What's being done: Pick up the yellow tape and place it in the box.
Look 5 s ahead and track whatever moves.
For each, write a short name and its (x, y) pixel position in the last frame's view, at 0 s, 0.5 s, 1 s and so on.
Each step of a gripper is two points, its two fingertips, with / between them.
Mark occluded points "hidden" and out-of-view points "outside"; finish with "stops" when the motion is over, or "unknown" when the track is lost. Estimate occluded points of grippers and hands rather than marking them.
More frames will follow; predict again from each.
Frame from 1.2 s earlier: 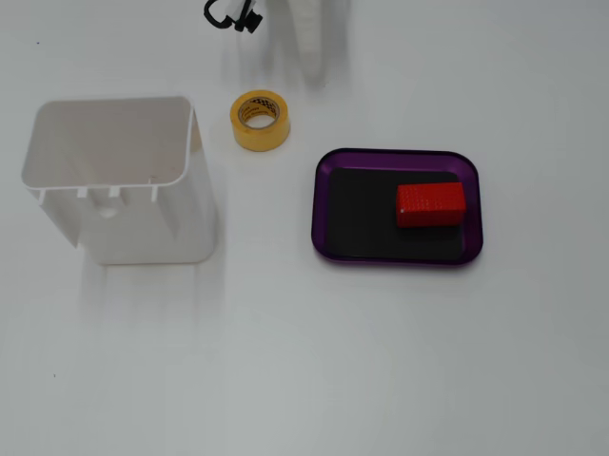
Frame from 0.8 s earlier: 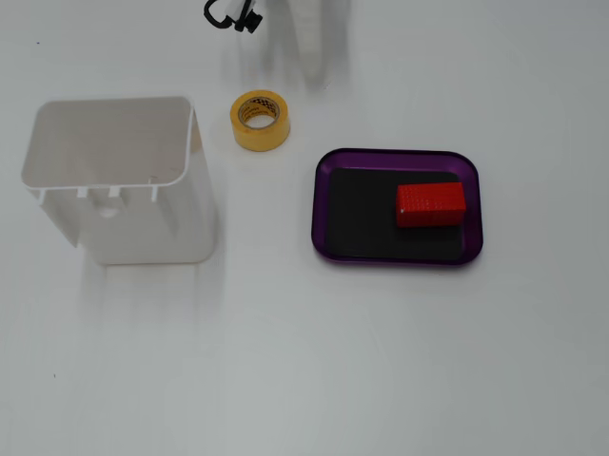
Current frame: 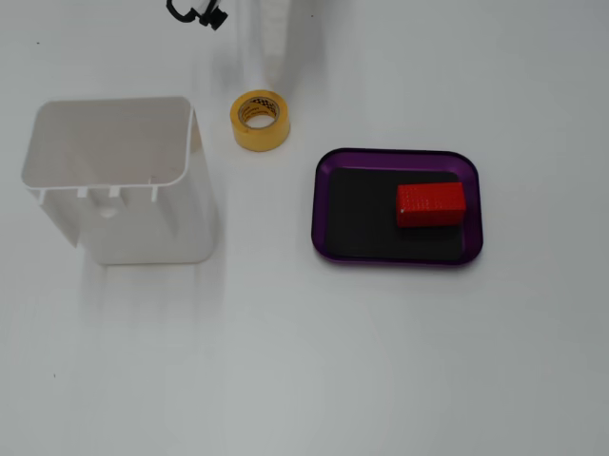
yellow tape roll: (260, 121) (260, 121) (260, 121) (260, 121) (250, 90) (286, 114) (334, 154) (373, 187) (377, 192) stops
white robot gripper: (255, 88)/(271, 81) (255, 96)/(266, 88) (255, 104)/(261, 95) (256, 118)/(259, 105) (249, 89)/(251, 77) (284, 111)/(285, 99) (330, 147)/(330, 135) (369, 175)/(365, 160) (379, 126)/(367, 109) outside (343, 63)/(342, 60)

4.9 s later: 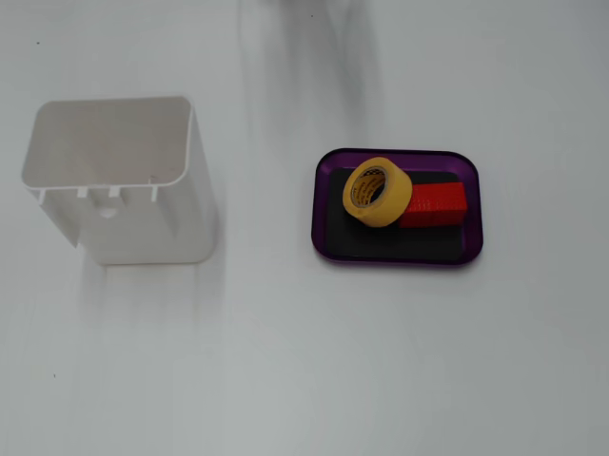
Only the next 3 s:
white robot gripper: outside (341, 74)/(340, 70) (331, 79)/(331, 75) (324, 78)/(324, 74) stops

